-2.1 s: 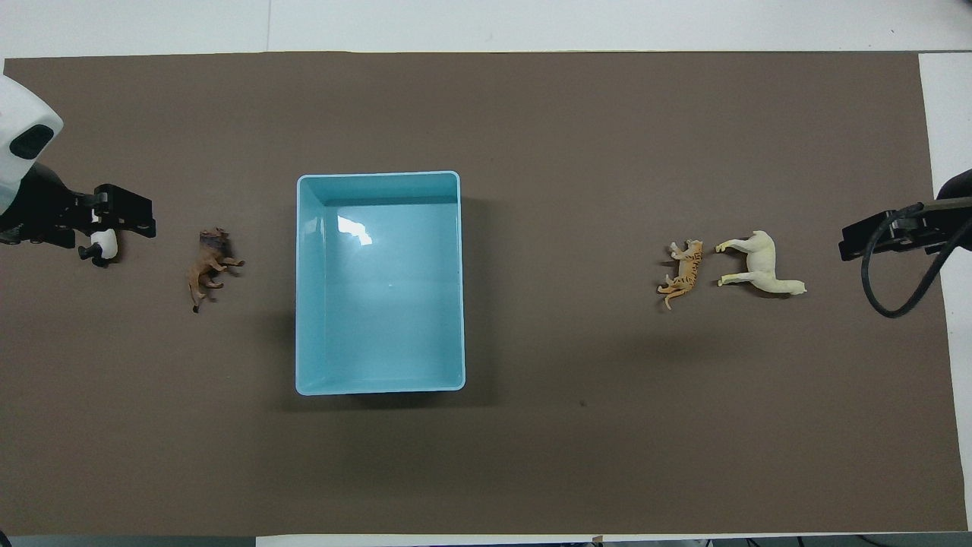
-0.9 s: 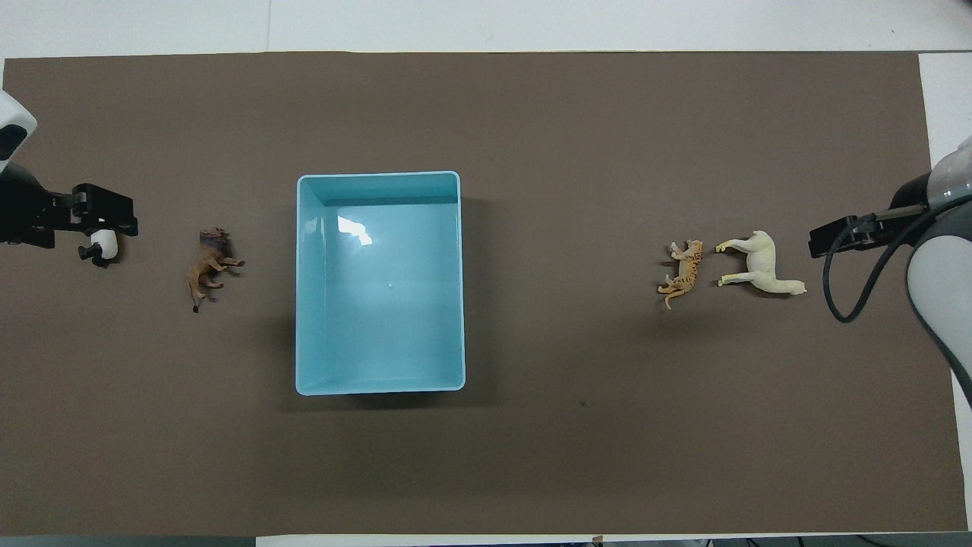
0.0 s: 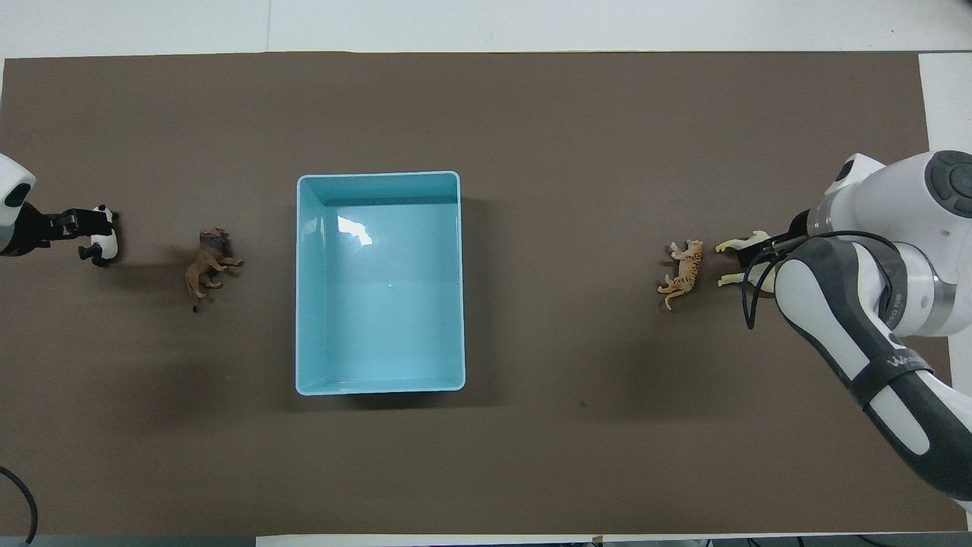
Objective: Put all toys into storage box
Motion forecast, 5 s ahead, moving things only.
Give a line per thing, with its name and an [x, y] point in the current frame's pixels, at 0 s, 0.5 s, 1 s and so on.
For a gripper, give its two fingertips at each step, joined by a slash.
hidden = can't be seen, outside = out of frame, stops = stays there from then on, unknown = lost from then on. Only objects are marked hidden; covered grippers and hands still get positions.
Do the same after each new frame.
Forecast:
toy panda: [100, 236] [100, 236] [101, 236] [94, 236] [88, 228] [123, 223] [176, 231] [172, 232] [290, 231] [366, 254] [437, 284]
cream toy llama: [759, 264] [759, 264] [760, 264] [769, 252] [735, 208] [592, 195] [462, 219] [384, 246] [355, 281] stops
robot's left gripper: [101, 227]/[43, 239] [119, 235]/[65, 245] [124, 239]/[71, 248] [119, 243]/[90, 248] [104, 238]/[86, 242] [144, 232]/[130, 237] [188, 244]/[173, 251] [194, 244]/[180, 252] [301, 240]/[286, 250] [371, 256]/[339, 279] [322, 240]/[267, 270]
robot's right gripper: [795, 246]/[743, 260] [795, 257]/[743, 269] [781, 261]/[742, 268] [775, 258]/[753, 262] [774, 198]/[749, 198] [592, 202]/[566, 198] [458, 213]/[435, 198] [404, 237]/[373, 203] [498, 213]/[453, 169] [677, 191]/[622, 177] [722, 232]/[669, 220]

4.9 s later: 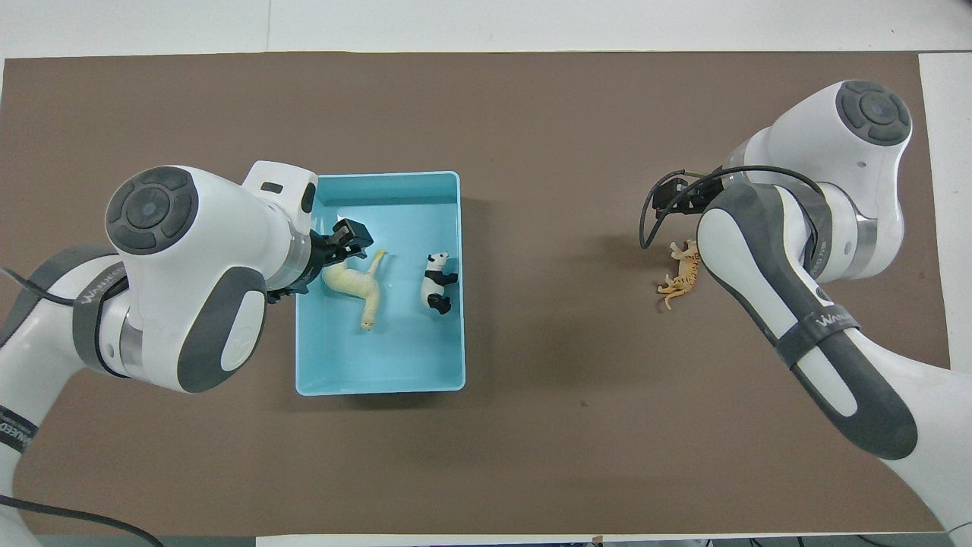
brown toy lion: hidden [211, 264] [211, 264] [211, 264] [211, 264] [211, 264] [212, 264] [215, 260] [208, 247] [254, 226] [356, 228]
orange toy tiger: [683, 272] [683, 272] [683, 272] [683, 272] [691, 264] [693, 217] [558, 192] [414, 217] [373, 219] [371, 226] [370, 226]
robot's left gripper: [352, 248]/[300, 281] [183, 224]/[122, 242] [204, 251]/[146, 256] [217, 263]/[161, 267] [232, 268]/[178, 271] [233, 266]/[180, 268] [238, 268]/[187, 270] [225, 266]/[200, 268] [215, 256]/[190, 260] [272, 228]/[246, 237] [376, 226]/[350, 243]
robot's right gripper: [715, 227]/[661, 216] [722, 250]/[671, 239] [717, 262]/[667, 251] [710, 269]/[662, 259] [694, 265]/[676, 263] [693, 215]/[677, 212] [534, 194]/[518, 185] [394, 231]/[379, 219] [405, 263]/[358, 223] [541, 225]/[485, 189] [746, 201]/[678, 183]

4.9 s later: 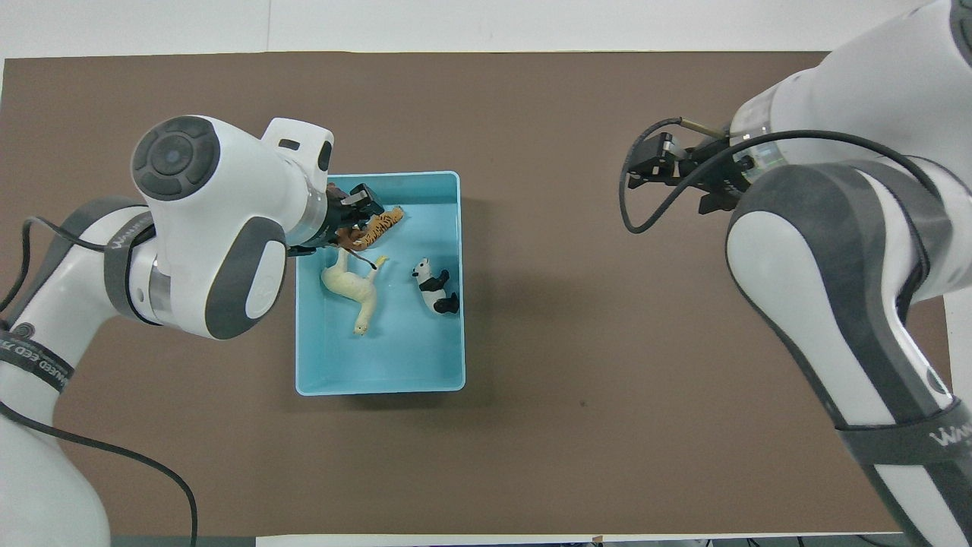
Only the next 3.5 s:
brown toy lion: [348, 223] [389, 246] [406, 255] stops
robot's left gripper: [362, 223]/[338, 237] [378, 219]/[328, 251] [202, 227]/[133, 257] [153, 266]/[76, 276] [159, 262]/[86, 269] [171, 261]/[98, 265] [175, 259]/[102, 262] [170, 242]/[96, 246]
robot's right gripper: [706, 204]/[642, 182] [826, 212]/[755, 201] [858, 237]/[785, 231] [875, 235]/[799, 229] [883, 233]/[806, 229] stops

